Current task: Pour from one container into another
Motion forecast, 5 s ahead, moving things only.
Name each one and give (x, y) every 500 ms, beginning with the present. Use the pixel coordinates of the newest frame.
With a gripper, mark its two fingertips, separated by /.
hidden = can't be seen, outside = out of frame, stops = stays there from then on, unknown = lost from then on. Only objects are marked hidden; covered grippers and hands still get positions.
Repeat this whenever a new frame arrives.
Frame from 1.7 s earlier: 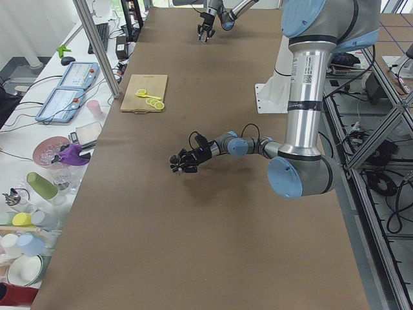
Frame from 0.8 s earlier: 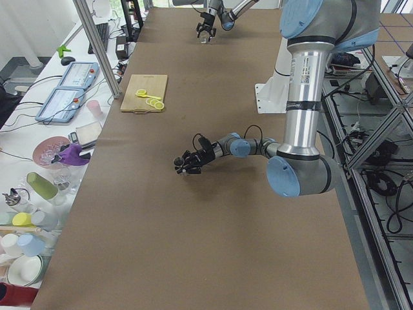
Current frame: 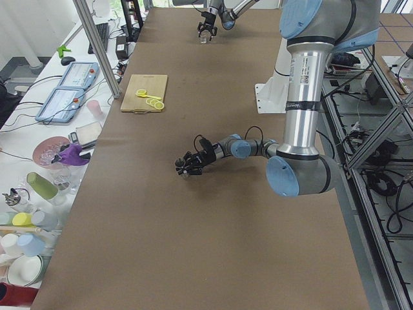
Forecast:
robot's left gripper: (178, 174)/(176, 170) (178, 174)/(176, 169) (180, 175)/(176, 167) (183, 175)/(176, 162) (183, 172)/(176, 159) (184, 170)/(176, 156) (185, 167)/(178, 153) (184, 155)/(177, 143) (183, 142)/(179, 132) (180, 127)/(183, 119) (184, 120)/(192, 113)
robot's right gripper: (210, 42)/(200, 38) (212, 37)/(202, 34) (216, 27)/(207, 25) (217, 22)/(210, 20) (222, 20)/(217, 17) (219, 16)/(217, 11) (216, 12)/(215, 5) stops

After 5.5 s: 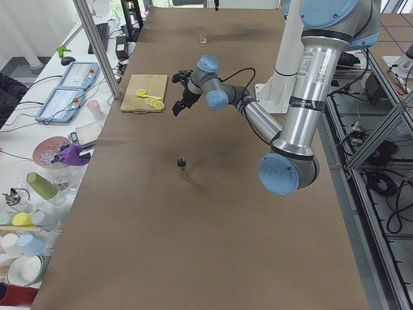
robot's left gripper: (175, 115)/(188, 108) (164, 114)/(178, 106) (152, 120)/(168, 112) (152, 144)/(167, 132) (162, 175)/(175, 159) (183, 215)/(192, 193) (200, 235)/(205, 211) (203, 232)/(206, 208) (199, 230)/(201, 206) (196, 233)/(199, 208) (195, 232)/(199, 207)

